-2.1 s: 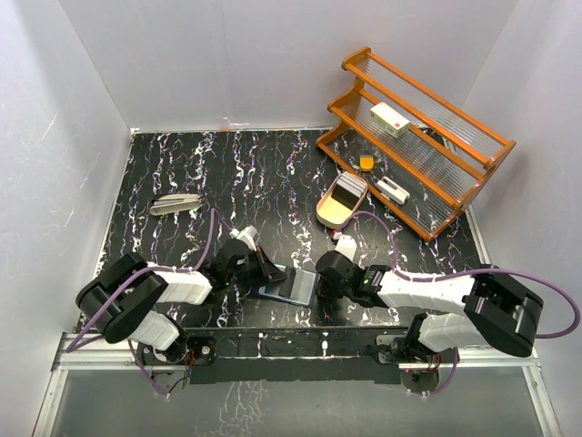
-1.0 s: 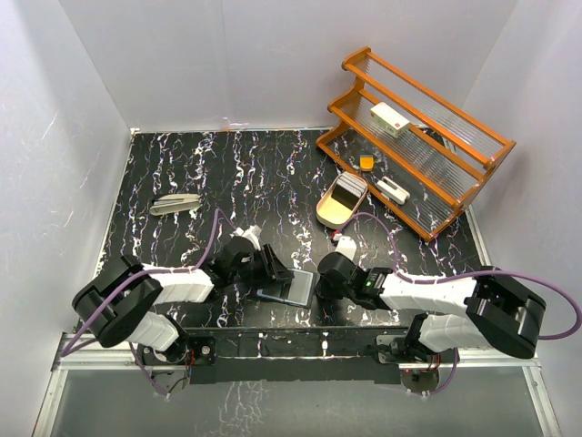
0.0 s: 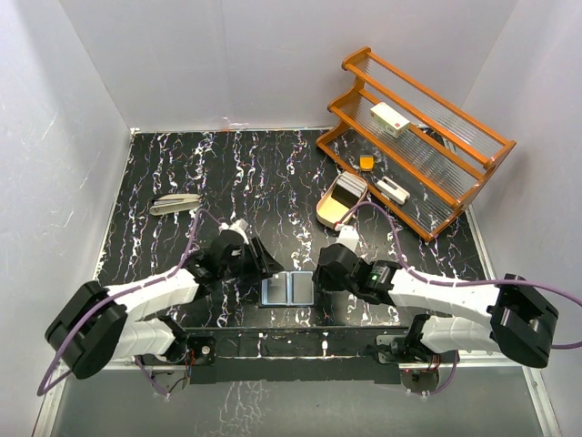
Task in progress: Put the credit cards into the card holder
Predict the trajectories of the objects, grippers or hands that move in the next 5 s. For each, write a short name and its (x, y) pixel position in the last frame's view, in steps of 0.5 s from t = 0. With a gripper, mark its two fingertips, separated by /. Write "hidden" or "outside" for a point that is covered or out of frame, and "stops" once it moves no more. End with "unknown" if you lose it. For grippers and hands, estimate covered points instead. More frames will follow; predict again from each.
black credit card: (276, 288) (276, 288) (276, 288) (276, 288) (276, 288) (276, 288) (279, 286) (283, 284) (290, 285) (296, 286) (298, 286)
robot's left gripper: (271, 274)/(282, 268) (257, 279)/(266, 271) (262, 276)/(270, 267) (262, 279)/(271, 269) (263, 280)/(272, 270) (266, 278)/(274, 268) (271, 275)/(279, 265) (279, 280)/(286, 270) (282, 277)/(291, 268) (285, 277)/(295, 269) (263, 261)/(286, 254)
robot's right gripper: (314, 277)/(322, 277) (294, 275)/(301, 276) (286, 279)/(292, 279) (287, 286)/(290, 286) (287, 286)/(289, 286) (287, 286)/(289, 286) (287, 285)/(289, 285) (284, 283)/(288, 283) (293, 275)/(299, 275) (314, 258)/(323, 257) (314, 222)/(327, 219)

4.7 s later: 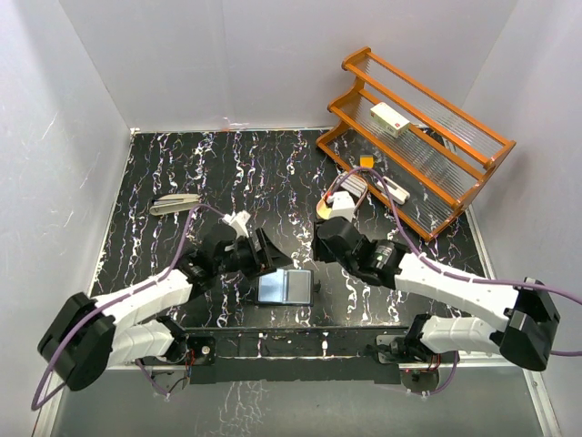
black credit card: hidden hidden hidden hidden hidden hidden hidden (345, 195) (343, 193) (325, 223) (303, 257)
robot's left gripper: (276, 269)/(291, 261) (253, 256)/(279, 253) (232, 247)/(262, 251) (225, 244)/(255, 250) (224, 244)/(254, 251) (223, 244)/(254, 250) (222, 244)/(253, 250) (222, 244)/(253, 250) (227, 248)/(248, 251) (247, 264)/(248, 264) (255, 281)/(256, 280)
robot's right gripper: (314, 243)/(325, 241) (320, 201)/(334, 197) (335, 189)/(350, 182) (339, 190)/(356, 179) (344, 194)/(358, 184) (347, 189)/(354, 184) (349, 187)/(354, 184) (350, 187)/(354, 185) (346, 189)/(348, 188) (333, 223)/(335, 222) (301, 262)/(303, 262)

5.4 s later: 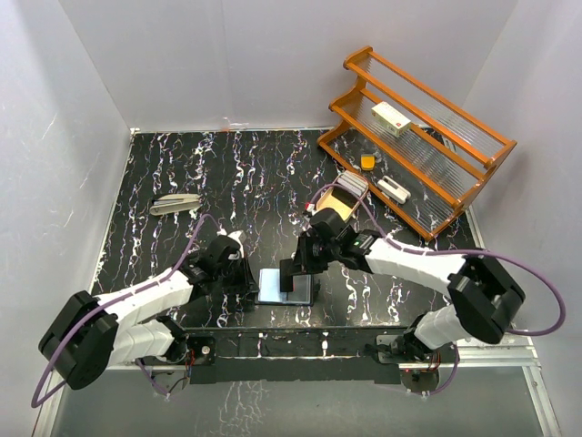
black credit card: (286, 275) (288, 282) (290, 285) (294, 285) (296, 285) (295, 286) stops
robot's right gripper: (288, 272)/(290, 273) (290, 280)/(293, 280) (295, 282)/(298, 282) (298, 280)/(302, 280) (299, 280)/(303, 280) (295, 281)/(300, 281) (292, 282)/(296, 282) (294, 279)/(297, 279) (295, 278)/(298, 278) (292, 277)/(297, 278) (296, 279)/(304, 281)

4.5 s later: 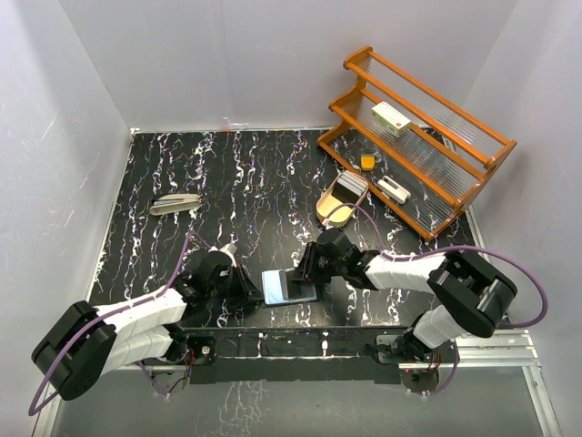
black credit card: (292, 284) (291, 284) (286, 285) (280, 286) (276, 287) stops
robot's left gripper: (263, 297)/(264, 296) (263, 297)/(264, 297) (263, 297)/(264, 296) (259, 297)/(261, 296) (258, 288)/(265, 284) (258, 283)/(266, 279) (251, 266)/(272, 260) (242, 261)/(270, 261) (242, 257)/(268, 263) (239, 257)/(266, 264) (237, 258)/(265, 265)
robot's right gripper: (292, 277)/(298, 279) (295, 279)/(303, 281) (282, 284)/(291, 285) (282, 282)/(293, 282) (280, 283)/(290, 283) (276, 280)/(284, 279) (297, 229)/(309, 227) (335, 197)/(350, 193) (349, 192)/(368, 184) (347, 187)/(366, 178) (344, 193)/(362, 182)

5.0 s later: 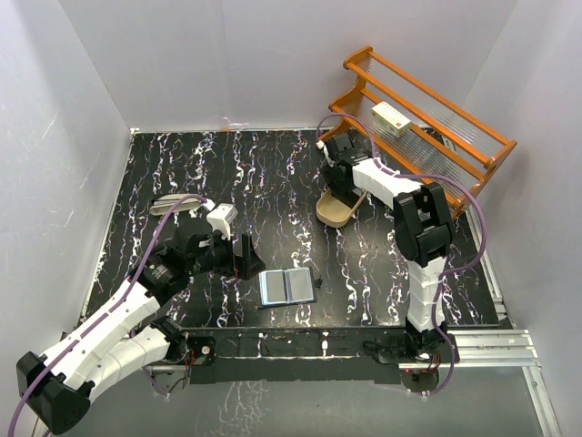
black credit card: (346, 195) (346, 195) (346, 195) (337, 199) (328, 203) (312, 224) (289, 248) (283, 255) (278, 264) (278, 276) (280, 283)
robot's left gripper: (237, 258)/(265, 265) (237, 258)/(265, 265) (236, 258)/(264, 264) (232, 258)/(261, 263) (233, 258)/(260, 260) (257, 265)/(274, 262) (271, 255)/(279, 251) (277, 252)/(278, 251) (271, 262)/(272, 262) (273, 274)/(274, 274) (275, 281)/(276, 280)
robot's right gripper: (344, 193)/(362, 182) (346, 191)/(358, 183) (348, 187)/(354, 183) (346, 188)/(349, 186) (337, 198)/(338, 197) (315, 220)/(317, 219) (293, 245)/(294, 245) (288, 248)/(290, 248) (299, 253)/(312, 254) (310, 271)/(324, 270) (318, 279)/(322, 278)

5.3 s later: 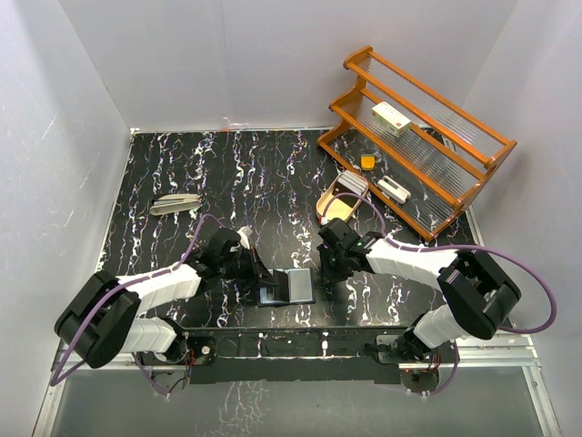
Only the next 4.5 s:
robot's left gripper: (277, 283)/(278, 282) (277, 284)/(278, 283) (277, 283)/(278, 283) (280, 282)/(281, 281) (283, 280)/(284, 280) (282, 280)/(288, 276) (274, 276)/(285, 271) (280, 278)/(292, 273) (287, 281)/(298, 275) (282, 274)/(295, 268)

